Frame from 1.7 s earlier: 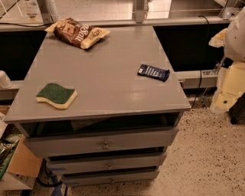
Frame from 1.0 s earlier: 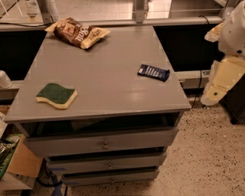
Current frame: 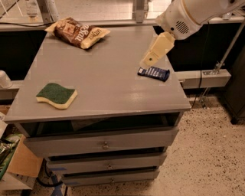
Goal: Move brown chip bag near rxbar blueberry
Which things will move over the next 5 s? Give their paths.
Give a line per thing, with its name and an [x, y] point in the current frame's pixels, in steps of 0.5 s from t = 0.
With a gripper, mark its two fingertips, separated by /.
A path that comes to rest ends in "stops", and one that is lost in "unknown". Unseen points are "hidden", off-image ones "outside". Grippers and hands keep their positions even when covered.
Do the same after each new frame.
robot gripper with yellow fingers: [143, 66]/[156, 20] [135, 65]/[150, 20] [127, 63]/[144, 21] [113, 56]/[131, 19] [101, 52]/[119, 21] [92, 51]/[108, 23] [85, 51]/[101, 24] [81, 51]/[96, 26] [78, 51]/[93, 27] [81, 45]/[91, 30] [84, 38]/[89, 32]

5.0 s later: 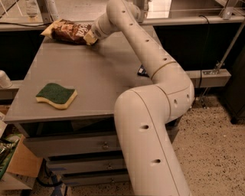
brown chip bag: [73, 32] [75, 33] [78, 33] [91, 37] [107, 41] [122, 44] [133, 47] [140, 50] [140, 51] stops
robot gripper with yellow fingers: [84, 38]/[89, 32] [90, 33]/[93, 29] [95, 28]/[97, 26] [109, 29]/[111, 27] [126, 33]/[128, 31] [142, 37]/[144, 35] [154, 41]/[156, 39] [162, 47]/[163, 43] [162, 51]/[163, 47] [158, 58]/[162, 47] [153, 67]/[163, 40]

